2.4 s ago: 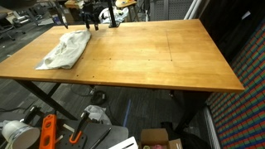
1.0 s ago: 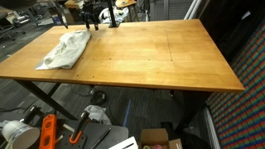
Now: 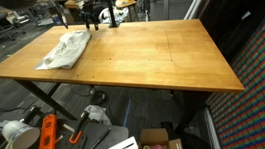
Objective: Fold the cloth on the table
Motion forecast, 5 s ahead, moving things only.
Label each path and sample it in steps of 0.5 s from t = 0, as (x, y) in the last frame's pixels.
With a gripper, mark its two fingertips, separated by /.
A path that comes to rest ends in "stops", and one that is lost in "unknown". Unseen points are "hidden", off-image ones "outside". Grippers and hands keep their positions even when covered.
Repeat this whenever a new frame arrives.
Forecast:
gripper: (97, 30)/(89, 29) (97, 30)/(89, 29) (97, 30)/(89, 29) (97, 30)/(89, 29) (97, 30)/(89, 29) (97, 30)/(89, 29) (92, 24)/(84, 22) (86, 25)/(80, 25) (85, 33)/(80, 33) (87, 33)/(84, 33) (92, 33)/(90, 32)

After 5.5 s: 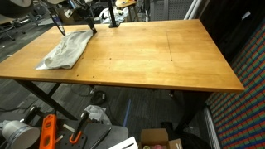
gripper: (96, 33)/(94, 31) (98, 33)/(97, 31) (101, 34)/(101, 32) (105, 34)/(106, 31) (105, 28)/(103, 25) (97, 25)/(91, 23) (96, 32)/(87, 31) (100, 30)/(90, 29) (99, 29)/(88, 28) (93, 31)/(80, 31) (78, 37)/(65, 37)

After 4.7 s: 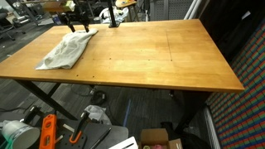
gripper: (88, 32)/(75, 32) (74, 39)/(61, 38) (73, 33)/(62, 32) (74, 33)/(70, 33) (78, 35)/(77, 35) (86, 38)/(84, 39) (89, 41)/(88, 42) (93, 39)/(91, 39) (97, 38)/(95, 39) (102, 38)/(100, 38) (104, 36)/(101, 36)

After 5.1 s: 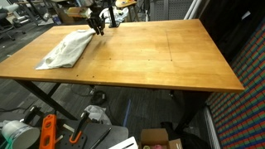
gripper: (103, 35)/(99, 34) (89, 32)/(78, 30) (67, 30)/(54, 29) (59, 19)/(49, 21) (58, 26)/(51, 31) (72, 25)/(63, 29) (79, 30)/(70, 31) (78, 33)/(72, 33) (77, 34)/(76, 34) (81, 32)/(80, 32) (85, 32)/(84, 32)

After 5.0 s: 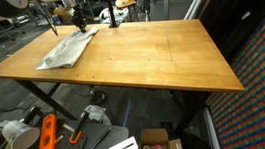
gripper: (85, 32)/(84, 32) (86, 32)/(85, 32) (89, 31)/(87, 31) (93, 30)/(91, 30) (100, 28)/(93, 28) (104, 25)/(94, 26) (106, 31)/(95, 31) (105, 32)/(94, 32) (95, 31)/(83, 31) (69, 35)/(54, 34) (54, 36)/(40, 35)

